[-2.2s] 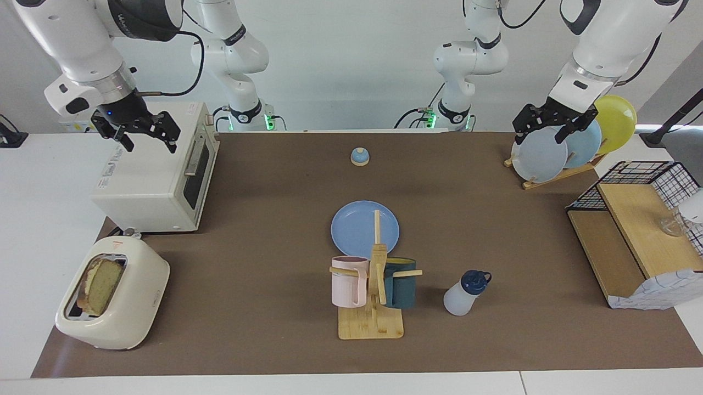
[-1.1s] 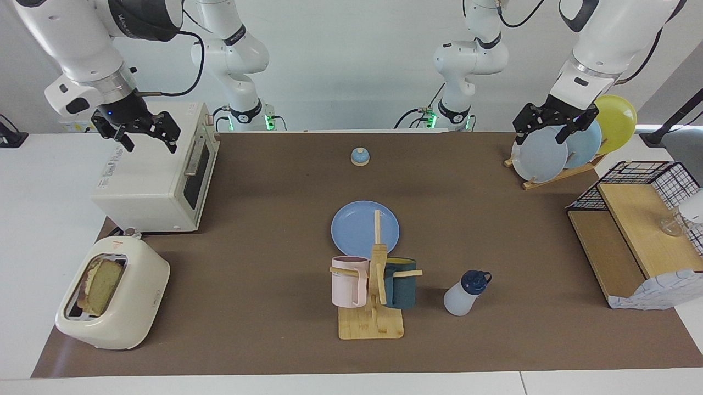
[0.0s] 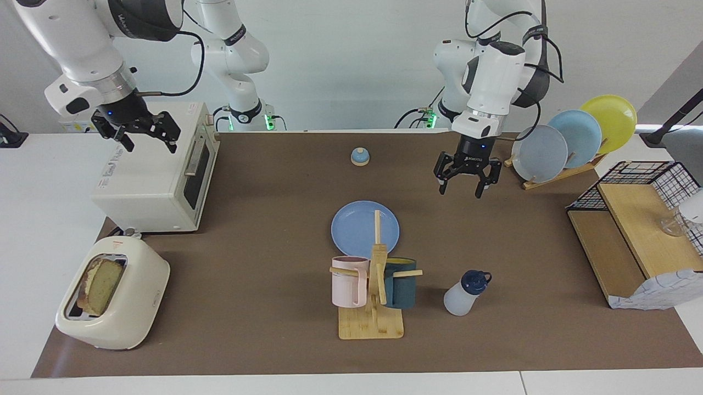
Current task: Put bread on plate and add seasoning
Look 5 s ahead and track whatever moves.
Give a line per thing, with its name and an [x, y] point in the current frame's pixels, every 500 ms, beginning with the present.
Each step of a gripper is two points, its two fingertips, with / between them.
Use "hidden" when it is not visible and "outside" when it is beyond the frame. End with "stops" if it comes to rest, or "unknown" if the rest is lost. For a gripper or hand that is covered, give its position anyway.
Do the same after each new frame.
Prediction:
slice of bread: [100, 287] [100, 287] [100, 287] [100, 287] [99, 287] [98, 284] [115, 260] [171, 223] [278, 196] [346, 186] [377, 205]
seasoning bottle with blue cap: [465, 293] [465, 293] [465, 293] [465, 293] [465, 293] [465, 293] [465, 293] [465, 293] [466, 294] [474, 296] [490, 289]
robot's left gripper: [445, 194]/[478, 197] [438, 219]/[470, 223] [434, 244]/[466, 248] [446, 266]/[478, 267] [444, 281]/[477, 281] [444, 292]/[476, 291] [448, 296]/[480, 294] [450, 300]/[483, 297] [457, 303]/[476, 302] [465, 305]/[482, 303] [481, 301]/[498, 300]
robot's right gripper: [133, 150]/[173, 151] [121, 165]/[164, 165] [97, 214]/[142, 214] [77, 265]/[123, 264] [80, 282]/[112, 280] [83, 282]/[89, 281] [65, 252]/[71, 251] [160, 208]/[164, 207] [278, 175]/[281, 175] [342, 176]/[345, 175] [376, 187]/[379, 186]

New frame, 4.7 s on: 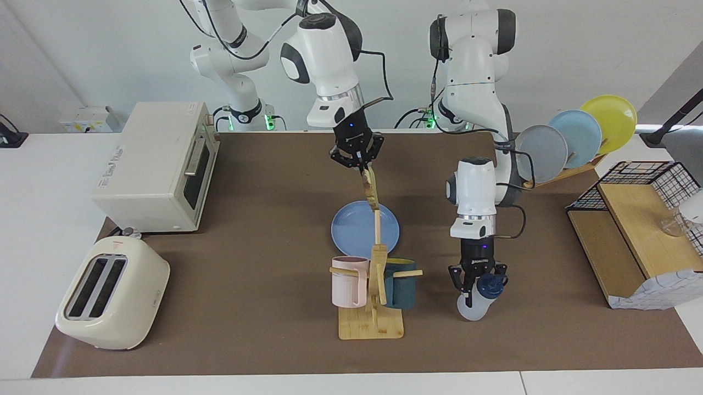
slice of bread: [370, 189] [380, 213] [367, 221] [357, 226] [351, 228] [346, 230] stops
seasoning bottle with blue cap: [480, 297] [494, 285] [495, 256] [497, 221] [494, 192] [482, 175] [462, 160] [440, 147] [431, 147] stops
robot's left gripper: [472, 307]/[488, 305] [484, 295]/[502, 295] [485, 265]/[503, 268] [485, 224]/[502, 232] [487, 191]/[501, 202] [477, 174]/[486, 187] [458, 161]/[463, 174] [436, 146]/[441, 159] [424, 148]/[431, 160] stops
robot's right gripper: [365, 177]/[368, 176] [376, 197]/[378, 196] [362, 215]/[365, 214] [345, 218]/[347, 217] [337, 221]/[352, 215] [328, 204]/[362, 194] [345, 172]/[382, 160] [374, 163]/[397, 155] [394, 144]/[414, 137] [396, 131]/[413, 125] [401, 131]/[412, 126]

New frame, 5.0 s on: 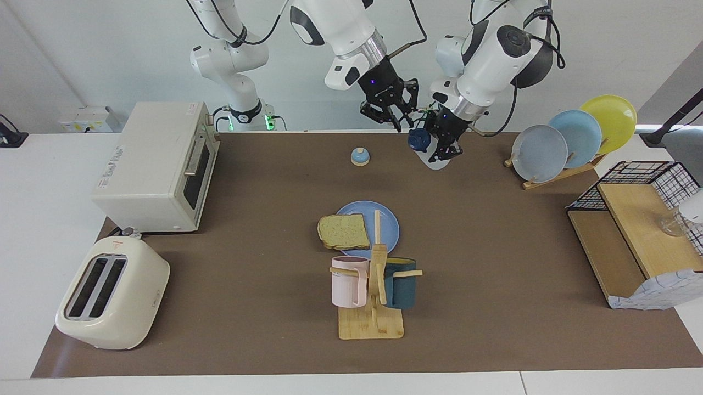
seasoning bottle with blue cap: [429, 148] [429, 148] [429, 148] [430, 149] [431, 150] [433, 151] [436, 151] [434, 151] [433, 151] [438, 158] [433, 175]
robot's left gripper: [425, 149]/[432, 161] [425, 149]/[432, 161] [425, 149]/[432, 162] [425, 149]/[433, 162] [426, 150]/[433, 162] [427, 151]/[435, 163] [430, 152]/[438, 164] [429, 151]/[437, 164] [428, 151]/[435, 163] [434, 155]/[442, 167] [431, 175]/[439, 187]
robot's right gripper: [402, 131]/[413, 126] [405, 131]/[414, 127] [409, 133]/[418, 129] [410, 134]/[417, 131] [411, 134]/[416, 132] [417, 136]/[421, 134] [423, 137]/[427, 136] [426, 138]/[430, 136] [416, 142]/[425, 139] [308, 173]/[344, 164] [187, 157]/[228, 154]

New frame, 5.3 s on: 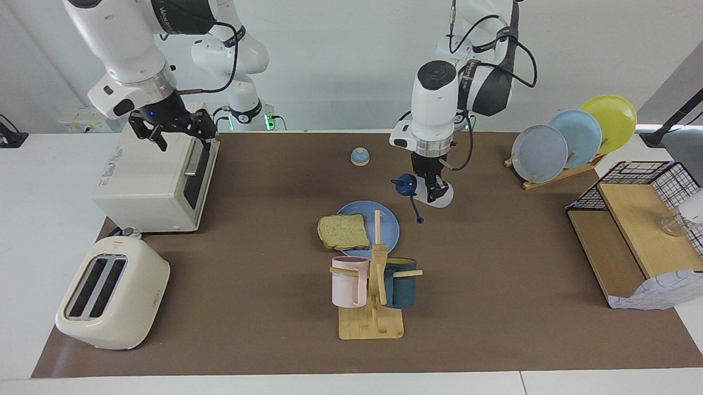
seasoning bottle with blue cap: [424, 190] [417, 194] [406, 199] [414, 199] [418, 199] [422, 202] [417, 205] [409, 207] [418, 213] [416, 214] [408, 211]
robot's left gripper: [424, 190]/[432, 201] [419, 194]/[426, 204] [412, 199]/[416, 208] [420, 198]/[424, 208] [424, 198]/[428, 207] [427, 201]/[430, 210] [430, 207]/[432, 216] [408, 201]/[407, 209] [426, 214]/[423, 223] [427, 216]/[424, 224] [411, 209]/[406, 217]
robot's right gripper: [168, 149]/[208, 149] [159, 147]/[200, 148] [147, 149]/[187, 150] [145, 149]/[186, 149] [141, 154]/[182, 154] stops

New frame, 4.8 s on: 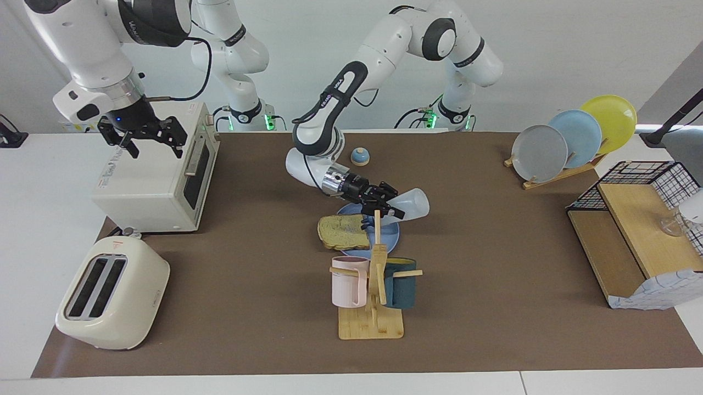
seasoning bottle with blue cap: [400, 208] [422, 216] [433, 223] [436, 210] [455, 210] [470, 214] [471, 241] [485, 265] [487, 277] [480, 289] [479, 291]
robot's left gripper: [410, 209]/[406, 217] [428, 216]/[425, 224] [440, 222]/[439, 231] [443, 210]/[447, 218] [455, 212]/[465, 218] [470, 216]/[486, 221] [465, 245]/[483, 248] [476, 273]/[495, 273] [481, 286]/[499, 286] [470, 300]/[486, 301] [470, 301]/[487, 302]

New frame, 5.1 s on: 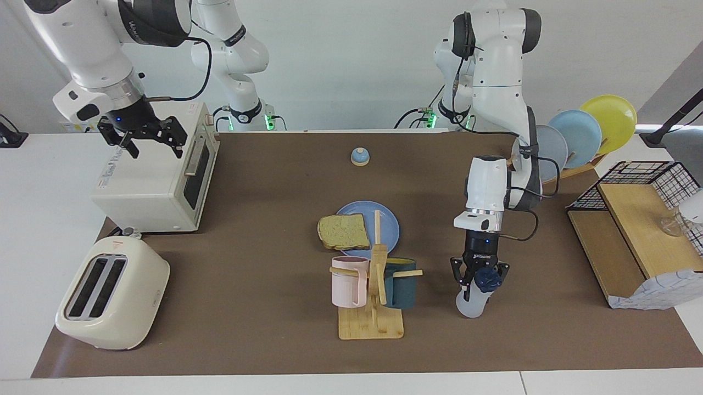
robot's left gripper: [469, 301]/[486, 302] [469, 301]/[484, 302] [462, 297]/[493, 299] [461, 296]/[495, 298] [456, 289]/[488, 291] [445, 266]/[477, 270] [414, 248]/[446, 253] [430, 228]/[464, 228] [456, 199]/[492, 196] [520, 173]/[558, 172] [546, 166]/[583, 164]

